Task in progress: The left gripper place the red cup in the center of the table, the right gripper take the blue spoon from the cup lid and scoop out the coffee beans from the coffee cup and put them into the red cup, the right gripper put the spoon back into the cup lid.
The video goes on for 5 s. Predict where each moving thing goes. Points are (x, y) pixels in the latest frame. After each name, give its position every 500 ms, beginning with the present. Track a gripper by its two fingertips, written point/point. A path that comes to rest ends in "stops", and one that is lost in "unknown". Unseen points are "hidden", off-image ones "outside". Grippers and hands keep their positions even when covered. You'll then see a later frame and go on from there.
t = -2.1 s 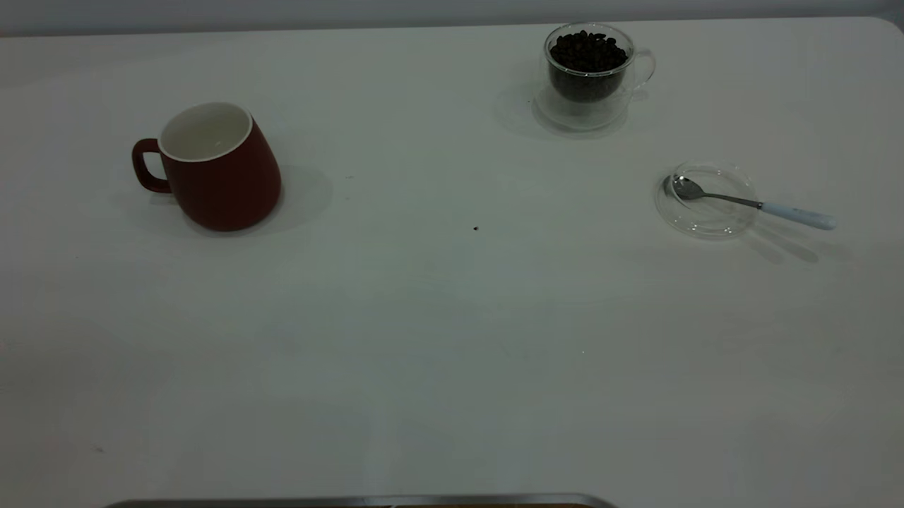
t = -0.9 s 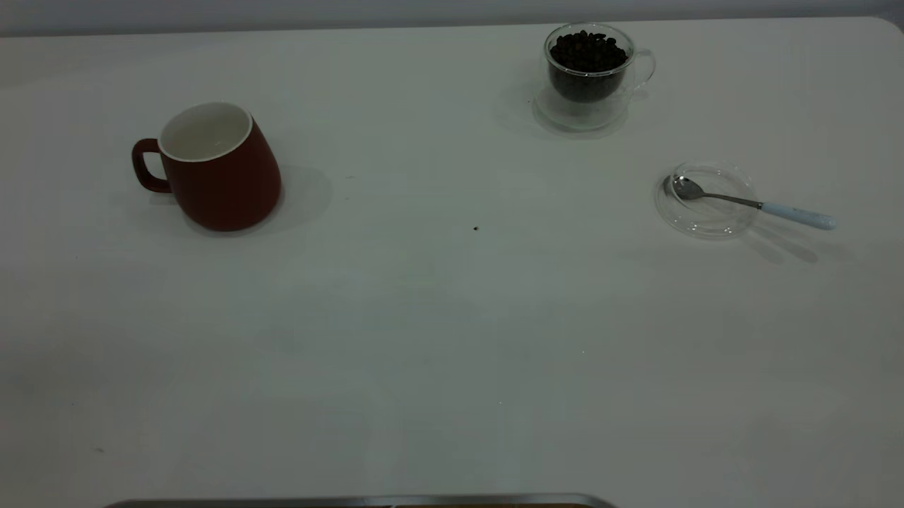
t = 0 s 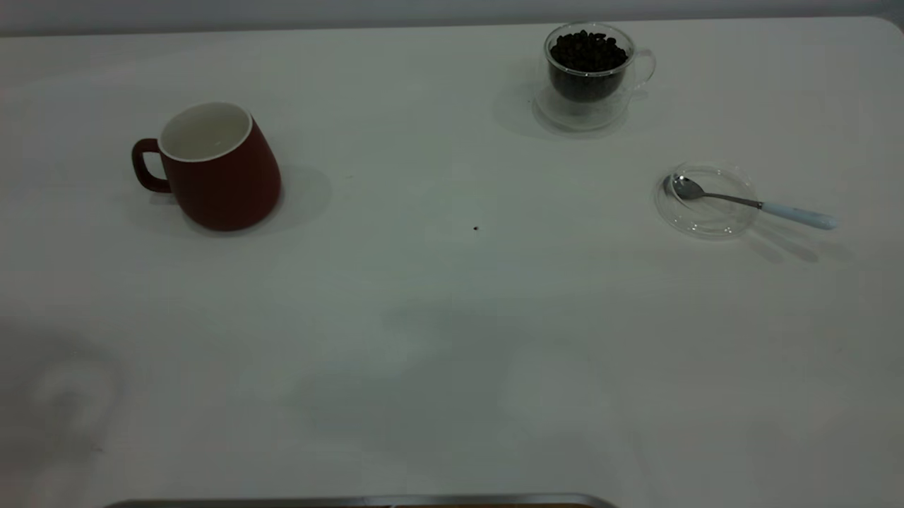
red cup: (212, 167) (212, 167) (212, 167) (212, 167) (212, 167) (254, 165) (332, 162) (371, 160) stops
robot's left gripper: outside outside outside/(12, 124) (110, 118)/(111, 161) (130, 136)/(127, 179) (182, 129)/(176, 174) (286, 120)/(282, 168) (325, 115)/(328, 165) (225, 14)/(239, 68) outside outside

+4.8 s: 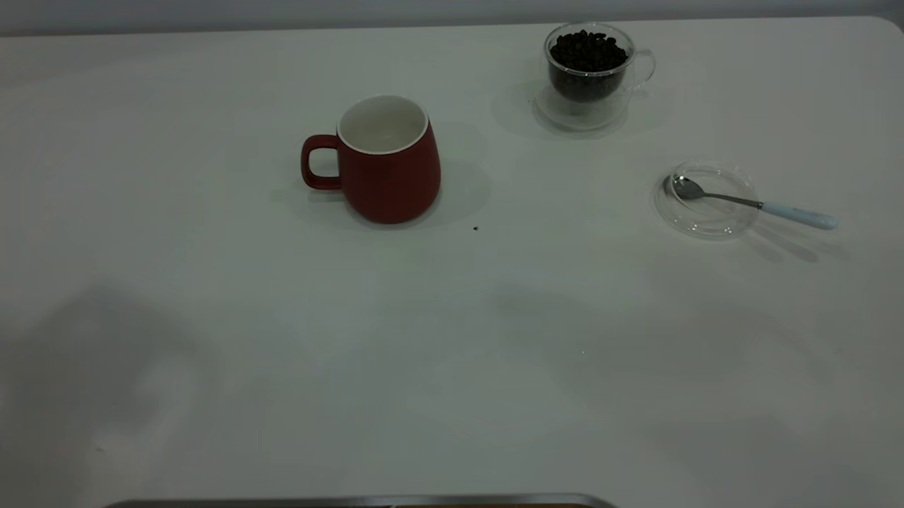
robot's right gripper: outside outside outside outside outside outside outside outside outside (852, 4)/outside (868, 72)/(902, 140)

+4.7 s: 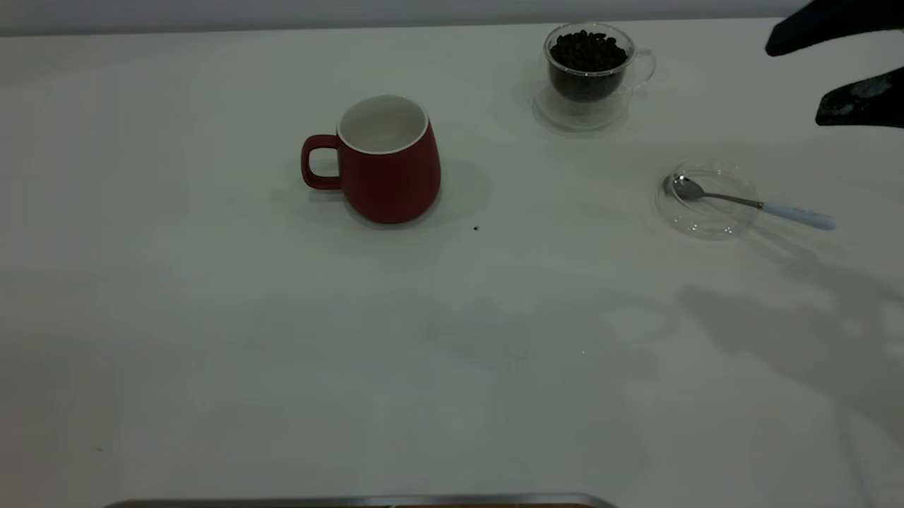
blue-handled spoon: (753, 203) (753, 203) (753, 203) (753, 203) (753, 203) (753, 203) (753, 203) (752, 201) (752, 199) (751, 198) (767, 181)
robot's right gripper: (856, 17)/(903, 86) (874, 120)/(899, 186) outside (885, 211)/(890, 267) (877, 193)/(883, 244) (844, 188)/(853, 238) (826, 199)/(831, 249) (827, 210)/(830, 237) (828, 216)/(829, 231) (828, 216)/(828, 224) (832, 209)/(833, 217)

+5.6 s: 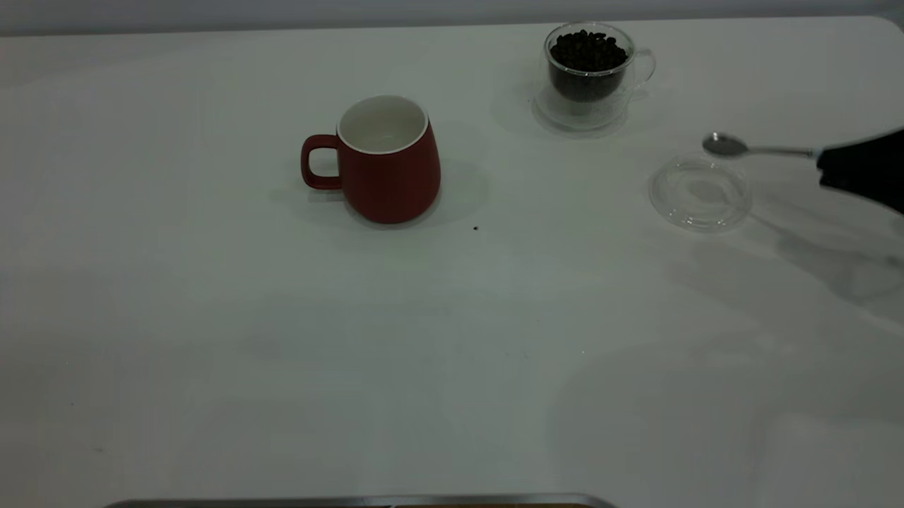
blue-handled spoon: (794, 152) (697, 73) (637, 34) (647, 36) (652, 40) (642, 51) (650, 63) (645, 61) (644, 55) (651, 39) (640, 26)
robot's right gripper: (887, 171)/(889, 180) (786, 77)/(789, 86) (725, 28)/(730, 35) (755, 14)/(761, 20) (726, 38)/(733, 43) (721, 47)/(727, 52) (731, 62)/(735, 69) (729, 57)/(733, 64) (724, 54)/(727, 62) (741, 38)/(743, 47) (736, 23)/(737, 32)

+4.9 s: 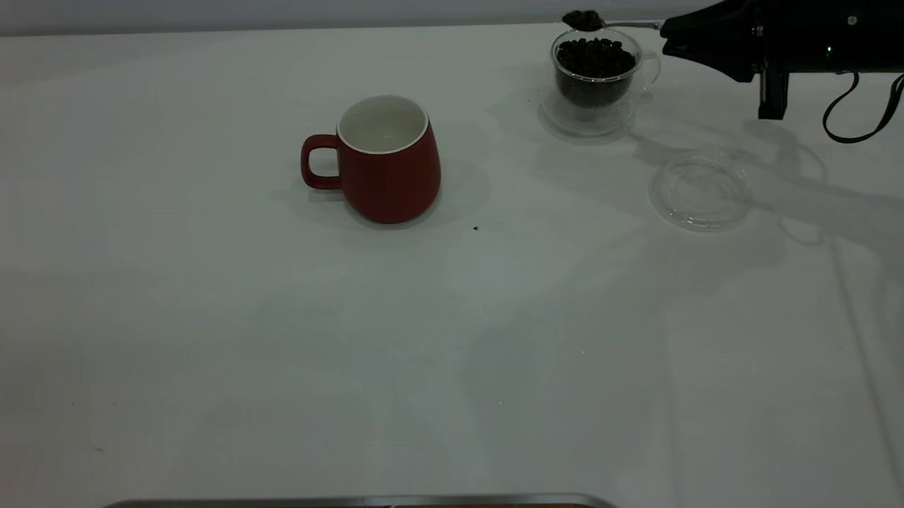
blue-handled spoon: (648, 25) (591, 28) (483, 64) (450, 96) (444, 97) (444, 86) (523, 42) (666, 48) (752, 107) (782, 152) (767, 173)
robot's right gripper: (738, 25)/(739, 34) (679, 24)/(680, 33) (571, 49)/(573, 58) (536, 78)/(539, 86) (539, 85)/(543, 88) (537, 83)/(541, 86) (597, 19)/(600, 27) (786, 58)/(788, 67) (859, 128)/(863, 136) (879, 157)/(883, 166) (857, 182)/(860, 190)

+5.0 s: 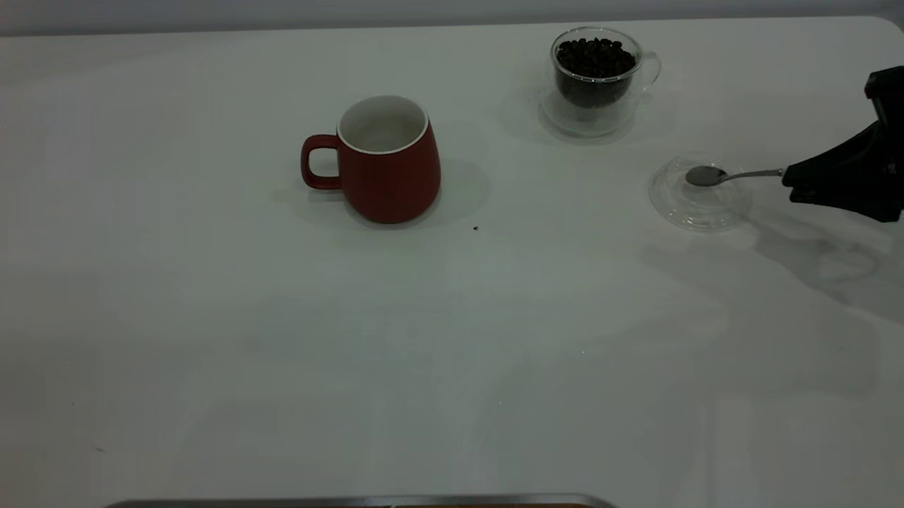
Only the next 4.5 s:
blue-handled spoon: (768, 174) (754, 177) (746, 186) stops
robot's right gripper: (858, 182)/(862, 190) (836, 191)/(839, 200) (823, 198)/(825, 206) (824, 206)/(826, 214) (822, 211)/(824, 220) (821, 219)/(829, 245) (831, 185)/(843, 219) outside outside outside

